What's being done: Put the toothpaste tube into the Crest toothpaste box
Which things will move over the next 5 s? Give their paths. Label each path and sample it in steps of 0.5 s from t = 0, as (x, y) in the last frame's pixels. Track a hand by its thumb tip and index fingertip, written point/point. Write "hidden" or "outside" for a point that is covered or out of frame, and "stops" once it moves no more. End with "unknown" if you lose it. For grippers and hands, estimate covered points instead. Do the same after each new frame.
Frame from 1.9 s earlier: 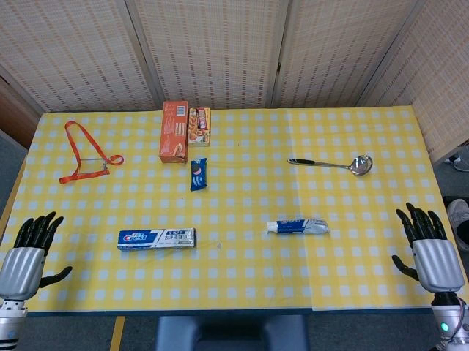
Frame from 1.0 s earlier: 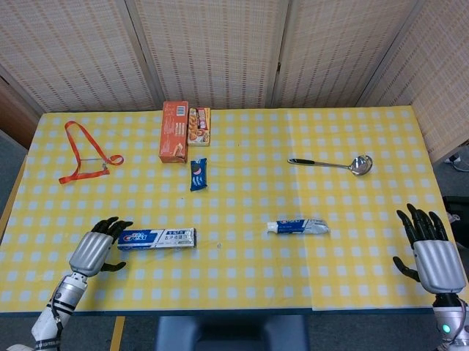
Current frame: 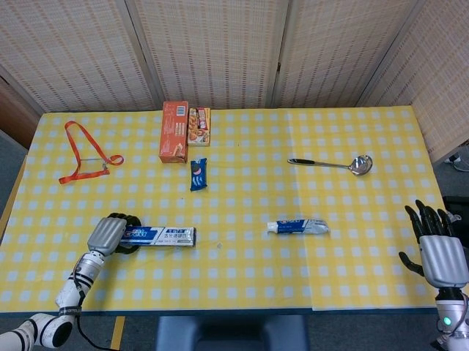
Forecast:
Crest toothpaste box: (156, 236) (156, 236) (156, 237) (148, 235) (137, 232) (131, 230) (129, 230) (133, 230) (142, 231) (157, 237) (168, 240)
blue toothpaste tube: (298, 227) (298, 227) (298, 227) (298, 227) (296, 229) (295, 231) (297, 225) (291, 218) (278, 218) (261, 225) (250, 224)
left hand: (138, 246)/(139, 224) (137, 247)/(138, 225) (137, 250)/(137, 227) (128, 249)/(127, 226) (117, 247)/(115, 224) (112, 246)/(109, 223) (110, 246)/(107, 222) (114, 246)/(112, 223) (123, 247)/(121, 223) (137, 251)/(137, 227) (148, 254)/(148, 229)
right hand: (400, 252)/(405, 206) (396, 254)/(401, 208) (378, 247)/(374, 203) (345, 237)/(335, 205) (322, 236)/(311, 212) (317, 236)/(307, 217) (318, 231)/(309, 215) (311, 225)/(306, 210) (298, 224)/(295, 210) (282, 228)/(278, 215) (270, 229)/(267, 217)

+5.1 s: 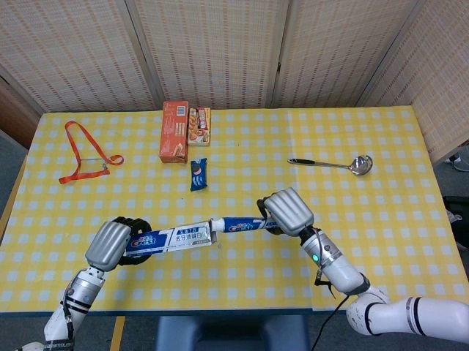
Crest toothpaste box: (169, 240) (177, 243) (181, 250) (181, 255) (182, 259) (183, 259) (183, 259) (182, 259) (178, 257) (183, 249) (174, 230)
blue toothpaste tube: (248, 224) (245, 229) (244, 232) (243, 236) (244, 240) (238, 243) (233, 247) (228, 249) (211, 246) (192, 247) hidden
left hand: (150, 254)/(150, 230) (156, 258)/(157, 233) (161, 265)/(164, 239) (163, 270)/(168, 243) (165, 273)/(172, 247) (168, 272)/(176, 247) (171, 272)/(180, 246) (171, 271)/(181, 245) (171, 269)/(180, 243) (171, 263)/(177, 237) (165, 250)/(166, 222)
right hand: (268, 229)/(265, 217) (266, 231)/(262, 219) (265, 233)/(261, 221) (264, 236)/(259, 223) (267, 238)/(262, 226) (262, 241)/(257, 228) (258, 243)/(253, 231) (250, 246)/(246, 233) (231, 247)/(218, 218) (217, 251)/(196, 197) (246, 240)/(236, 178)

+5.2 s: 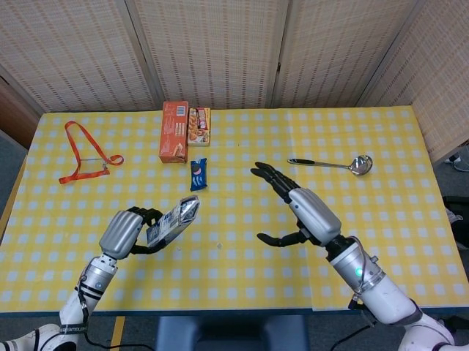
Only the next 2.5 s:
Crest toothpaste box: (171, 223) (152, 222) (147, 237) (159, 243) stops
left hand: (163, 245)/(162, 216) (142, 241)/(142, 215) (133, 252)/(137, 227) (142, 258)/(148, 229) (133, 257)/(140, 213) (84, 263)/(75, 214)
right hand: (258, 235)/(251, 170) (344, 243)/(336, 191) (363, 252)/(361, 203) (361, 253)/(359, 204) (370, 253)/(368, 204) (389, 254)/(389, 205)

